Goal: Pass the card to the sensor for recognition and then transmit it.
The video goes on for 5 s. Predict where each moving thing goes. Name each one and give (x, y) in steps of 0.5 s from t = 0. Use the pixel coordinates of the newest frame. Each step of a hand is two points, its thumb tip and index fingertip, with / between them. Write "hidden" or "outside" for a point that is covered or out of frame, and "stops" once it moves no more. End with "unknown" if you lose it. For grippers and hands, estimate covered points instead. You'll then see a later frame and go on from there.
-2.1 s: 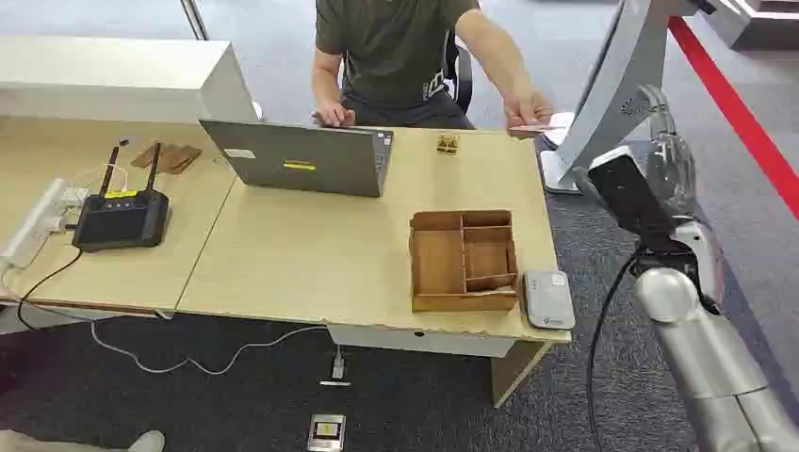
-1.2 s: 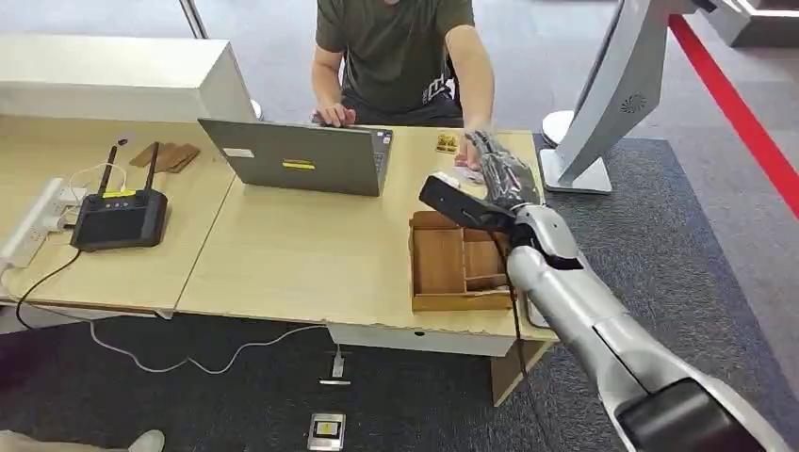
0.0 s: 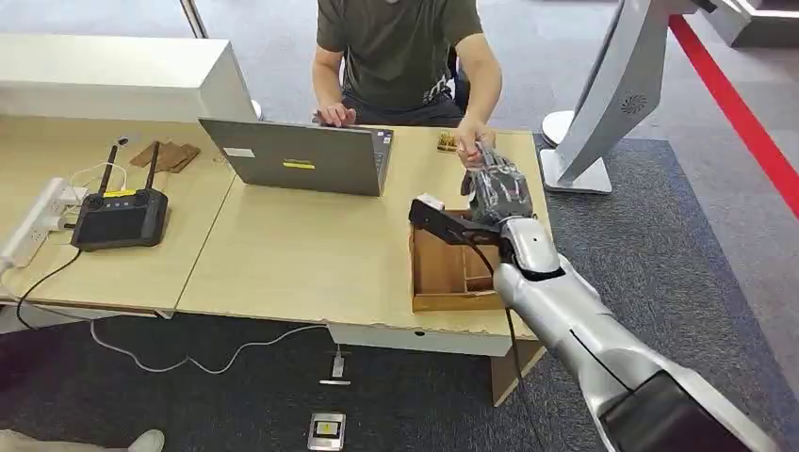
white ID card: hidden (501, 182) (568, 235) (577, 257) (579, 276) (559, 283) (561, 273) (586, 235) (497, 147) (443, 144) (440, 134)
robot hand: (472, 205)/(464, 186) (503, 189)/(498, 171) (568, 243)/(573, 224) (578, 264)/(583, 246) (582, 281)/(586, 266) (561, 288)/(562, 272) (564, 278)/(564, 263) (586, 241)/(593, 224) (514, 152)/(519, 126) (454, 150)/(454, 117) (440, 163)/(448, 115)
human hand on the right: (472, 152)/(463, 161) (492, 152)/(497, 161) (484, 155)/(492, 162) (484, 156)/(491, 163) (484, 156)/(491, 164) (484, 156)/(491, 164) (484, 156)/(491, 164) (484, 156)/(491, 164) (482, 149)/(489, 157) (412, 120)/(401, 114) (420, 116)/(411, 110)

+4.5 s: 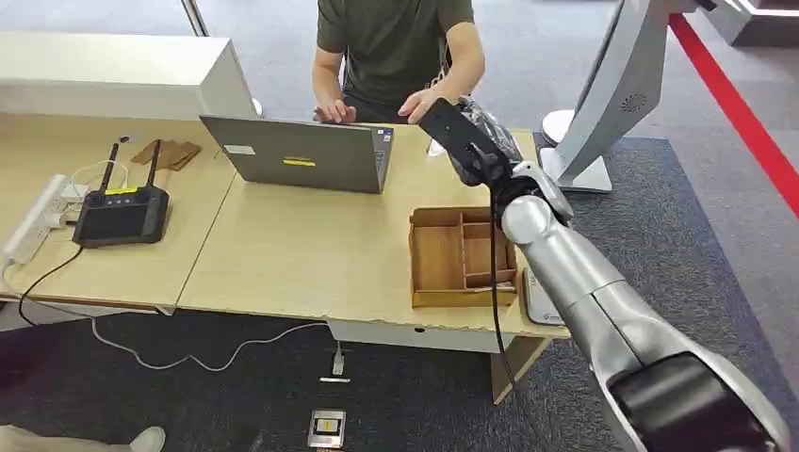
white ID card: (443, 144) (440, 134) (436, 124) (441, 114) (471, 118) (479, 134) hidden hidden hidden hidden hidden
robot hand: (454, 150)/(454, 117) (440, 163)/(448, 115) (426, 176)/(441, 113) (418, 185)/(441, 110) (449, 200)/(469, 115) (480, 252)/(484, 159) (468, 309)/(464, 222) (447, 322)/(434, 244) (469, 313)/(459, 242) (482, 307)/(476, 240) (485, 306)/(479, 241)
human hand on the right: (412, 120)/(401, 114) (420, 116)/(411, 110) (429, 112)/(422, 106) (443, 107)/(442, 103) (466, 110)/(474, 117) (465, 129)/(473, 139) (464, 144)/(471, 150) stops

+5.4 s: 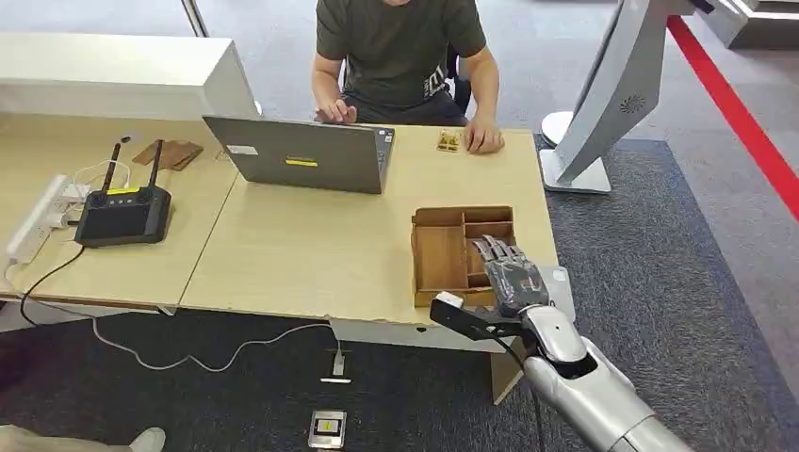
tan card: (492, 287) (492, 287) (492, 287) (492, 287) (492, 281) (494, 267) (504, 222) hidden hidden hidden hidden
robot hand: (483, 305)/(474, 241) (484, 302)/(477, 241) (492, 300)/(487, 242) (494, 297)/(489, 242) (494, 289)/(492, 259) (497, 275)/(494, 255) (500, 218)/(497, 200) (470, 169)/(460, 157) (435, 164)/(426, 154) (428, 166)/(426, 145) (439, 172)/(450, 132)
human hand on the right: (467, 144)/(473, 151) (467, 144)/(473, 151) (467, 144)/(473, 151) (467, 144)/(473, 151) (467, 144)/(473, 151) (467, 144)/(473, 151) (467, 143)/(473, 151) (460, 139)/(466, 147) (424, 135)/(432, 142) (418, 126)/(425, 133) (431, 114)/(437, 121)

